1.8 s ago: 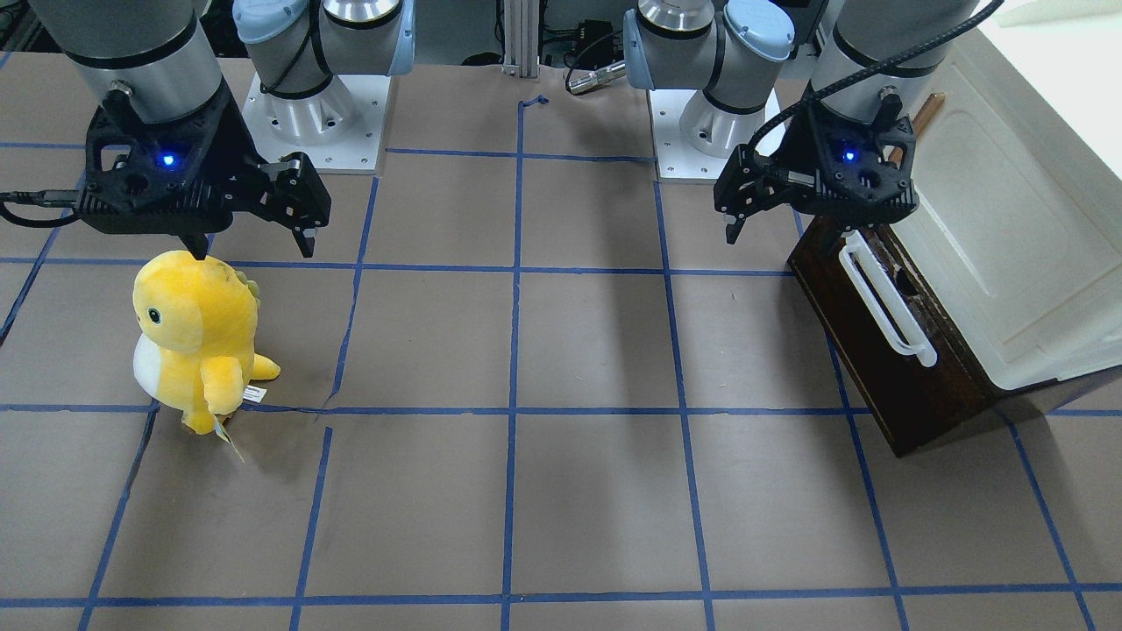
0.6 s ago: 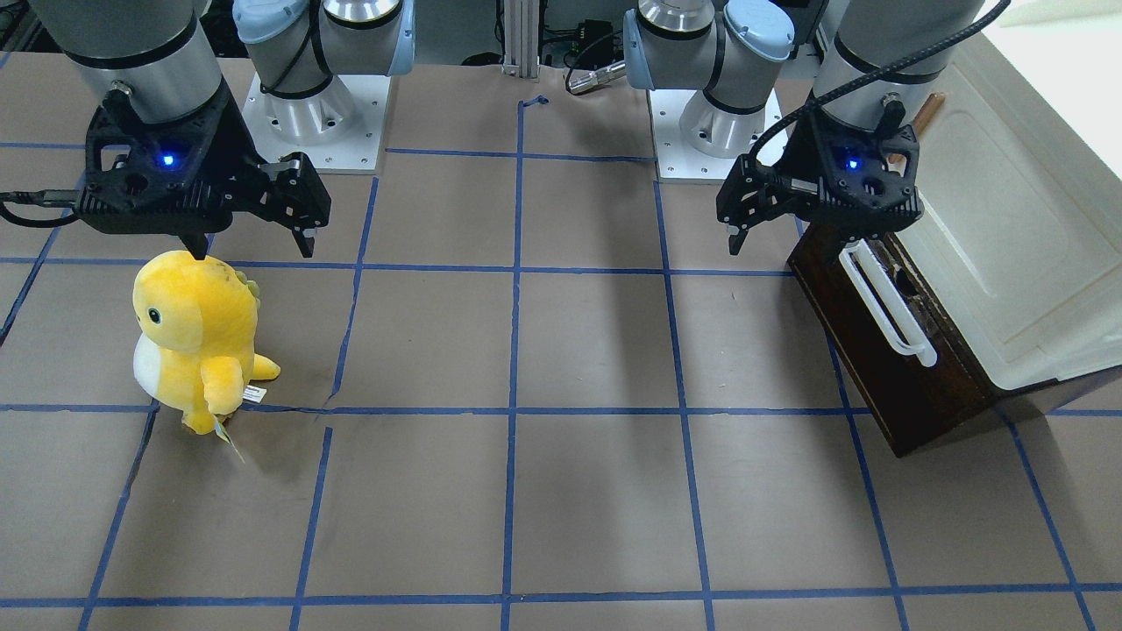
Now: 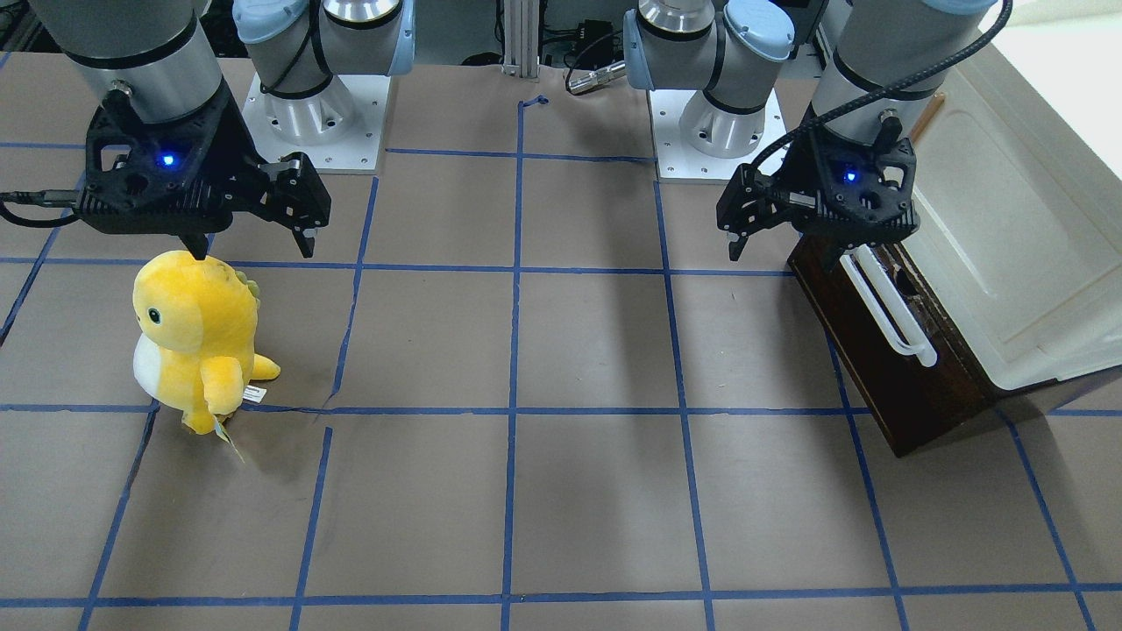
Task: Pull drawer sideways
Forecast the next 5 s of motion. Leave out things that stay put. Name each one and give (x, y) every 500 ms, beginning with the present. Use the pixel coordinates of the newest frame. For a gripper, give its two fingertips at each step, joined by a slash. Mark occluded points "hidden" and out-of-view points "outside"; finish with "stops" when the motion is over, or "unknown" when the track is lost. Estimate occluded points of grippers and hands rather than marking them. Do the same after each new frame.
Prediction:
robot's left gripper: (819, 267)/(735, 258) (828, 284)/(746, 282) (837, 290)/(757, 302) (845, 306)/(770, 329) (855, 325)/(786, 353) (874, 327)/(809, 356) (888, 327)/(826, 358) (888, 320)/(828, 354) (885, 308)/(830, 343) (878, 303)/(829, 336) (877, 299)/(831, 331)

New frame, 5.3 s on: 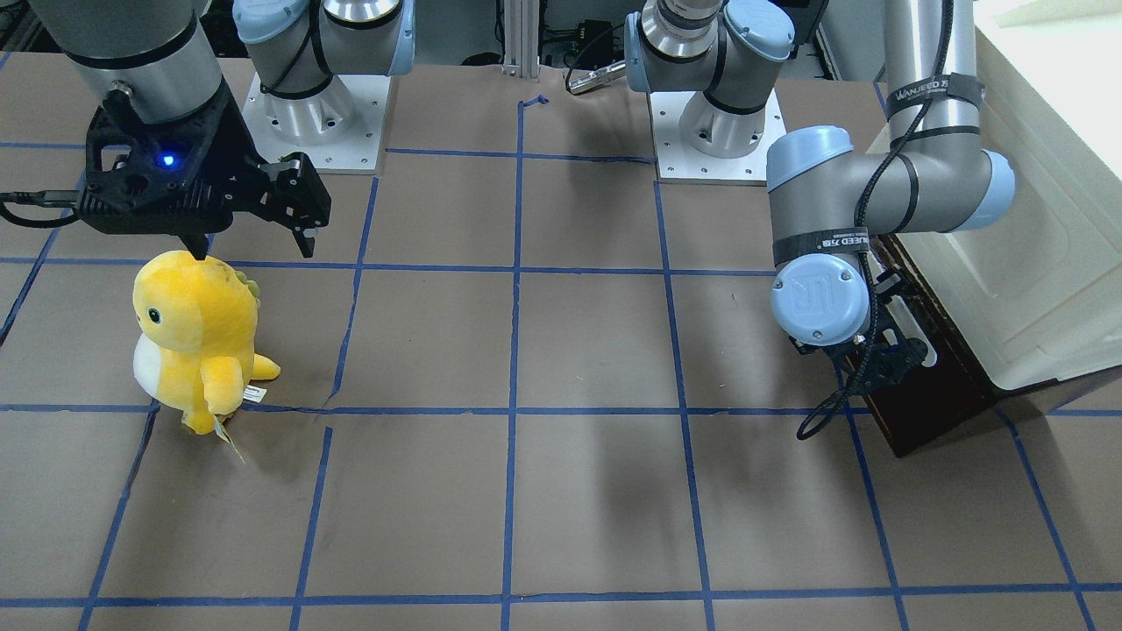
robot's left gripper: (878, 299)/(833, 330) (875, 297)/(834, 325) (879, 296)/(839, 323) (878, 298)/(845, 320) (875, 298)/(853, 313) (882, 296)/(860, 311) (877, 299)/(866, 306) (876, 298)/(866, 305) (875, 301)/(865, 308) (871, 303)/(861, 309) (859, 306)/(849, 313)

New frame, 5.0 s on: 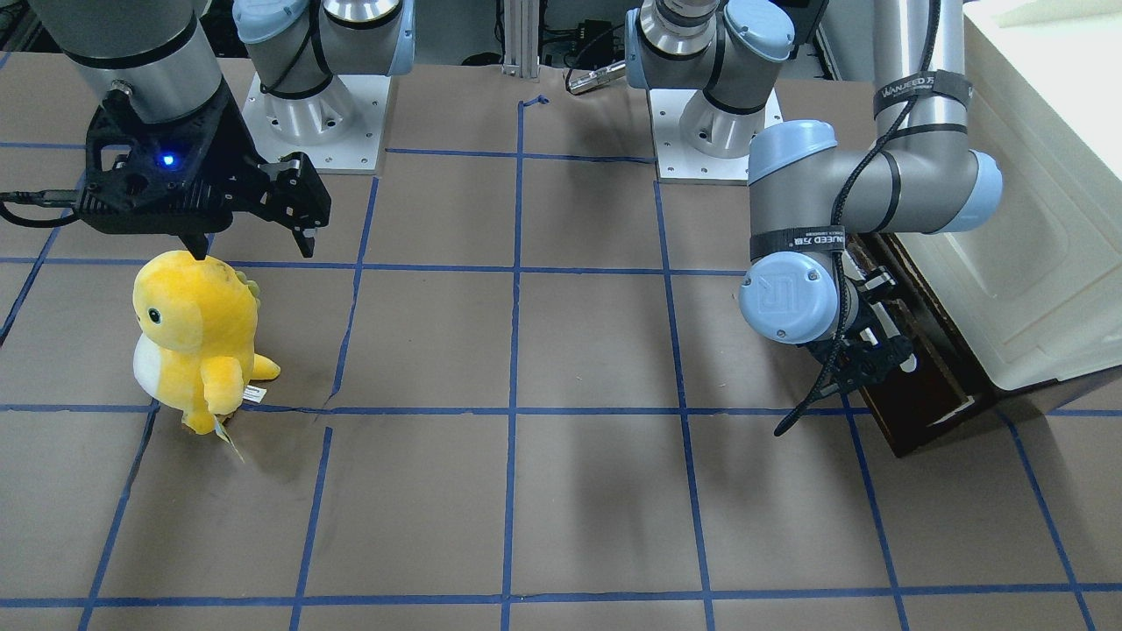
dark wooden drawer with white handle: (954, 305) (943, 308) (933, 311) (923, 314) (913, 317) (901, 320) (889, 324) (878, 326) (872, 328) (865, 330) (863, 331)
robot's left gripper: (859, 306)/(849, 313) (850, 309)/(840, 316) (839, 313)/(829, 320) (828, 316)/(818, 323) (818, 320)/(807, 326) (809, 322)/(799, 329) (793, 329)/(783, 335) (782, 332)/(773, 338) (775, 333)/(764, 340) (768, 333)/(756, 340) (787, 316)/(738, 347)

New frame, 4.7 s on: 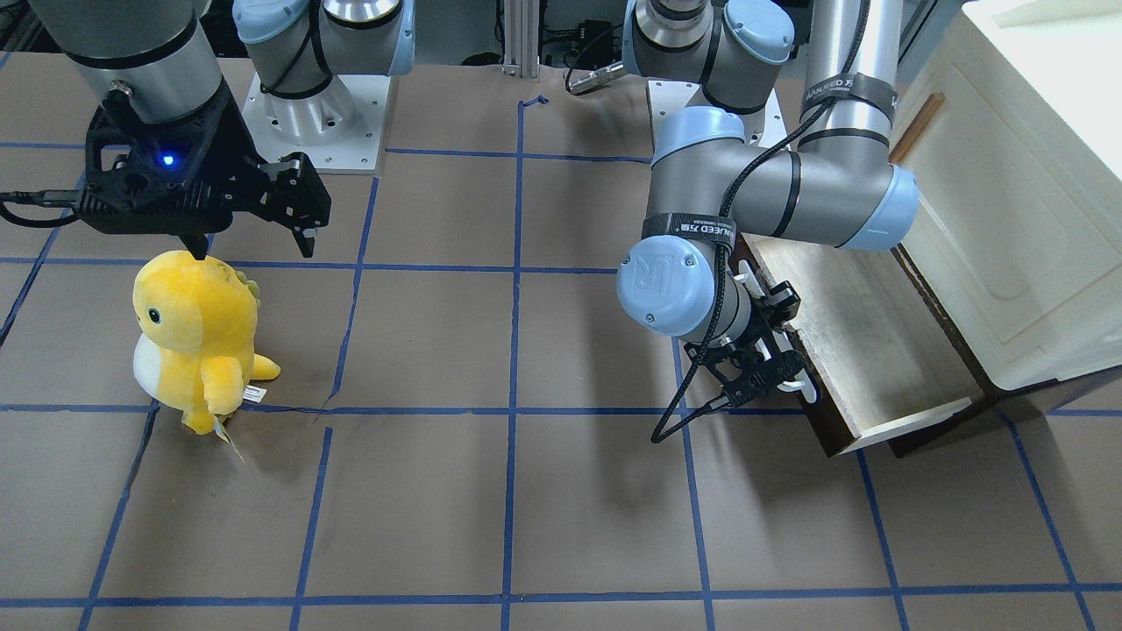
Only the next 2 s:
robot's left gripper: (773, 330)/(753, 342) (789, 311)/(728, 349) (778, 301)/(703, 333) (794, 264)/(704, 278) (850, 255)/(758, 250)

